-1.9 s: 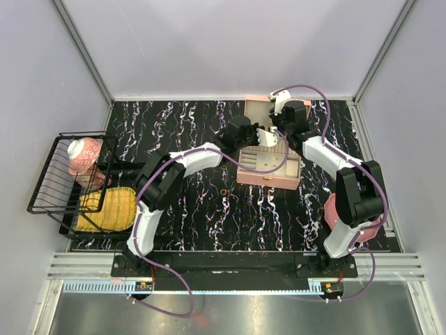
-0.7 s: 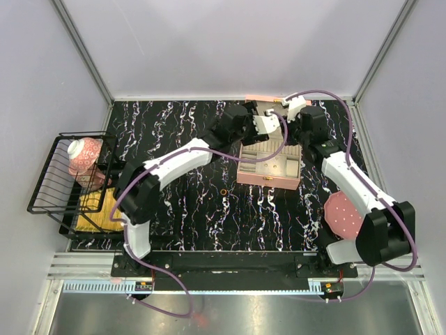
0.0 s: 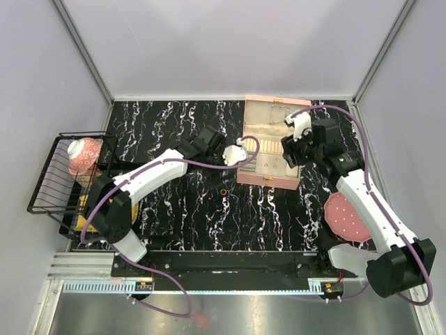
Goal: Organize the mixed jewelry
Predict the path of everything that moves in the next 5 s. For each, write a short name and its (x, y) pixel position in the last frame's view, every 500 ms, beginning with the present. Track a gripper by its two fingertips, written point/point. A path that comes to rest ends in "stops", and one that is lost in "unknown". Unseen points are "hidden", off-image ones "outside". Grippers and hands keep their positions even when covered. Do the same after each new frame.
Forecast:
robot's left gripper: (214, 161)/(221, 183) (217, 173)/(222, 192) (218, 173)/(225, 190) (212, 182)/(219, 197) (203, 203)/(205, 219) (205, 203)/(206, 219) (209, 203)/(209, 219) (208, 207)/(207, 223) (209, 206)/(209, 221) (210, 209)/(209, 218) (210, 212)/(210, 214)
robot's right gripper: (284, 155)/(297, 148) (292, 164)/(304, 158) (293, 163)/(304, 158) (293, 165)/(303, 160) stops

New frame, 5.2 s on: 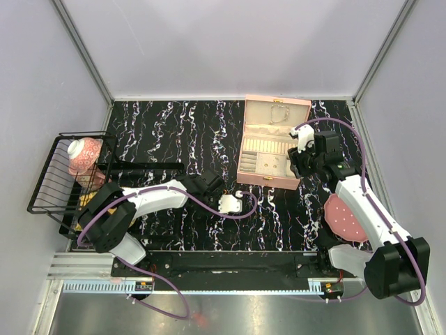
robot's left gripper: (211, 213)/(210, 213) (209, 213)/(209, 213) (211, 201)/(211, 201) (230, 159)/(230, 159) (253, 145)/(253, 145) (264, 143)/(264, 143) (269, 147)/(269, 147) (272, 150)/(272, 150) (270, 155)/(270, 155) stops
robot's right gripper: (292, 168)/(301, 163) (291, 168)/(300, 163) (295, 167)/(303, 163) (307, 161)/(316, 158) (321, 156)/(330, 154) (327, 156)/(336, 155) (311, 157)/(321, 156) (287, 148)/(295, 147) (280, 150)/(285, 149) (278, 151)/(281, 150) (277, 152)/(280, 152)

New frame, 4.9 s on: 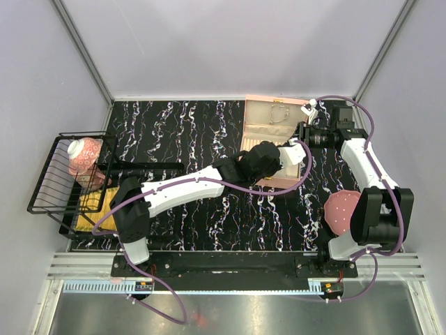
robot's right gripper: (277, 152)/(280, 152) (276, 152)/(279, 152) (272, 154)/(274, 154) stops

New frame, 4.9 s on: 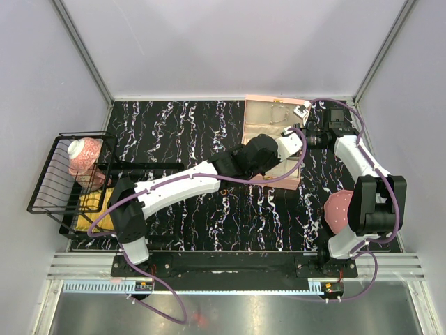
robot's left gripper: (270, 155)/(270, 155) (270, 156)/(270, 156) (271, 156)/(271, 156) (270, 156)/(270, 156) (264, 148)/(269, 155) (244, 134)/(252, 141) (226, 135)/(234, 141) (212, 129)/(219, 135) (206, 127)/(218, 137) stops
robot's right gripper: (272, 154)/(272, 155) (272, 155)/(272, 155) (272, 155)/(272, 155) (272, 155)/(272, 155) (274, 155)/(274, 155) (279, 149)/(279, 149) (277, 153)/(277, 153) (276, 151)/(276, 151) (273, 152)/(273, 152) (268, 154)/(268, 154) (266, 152)/(266, 152)

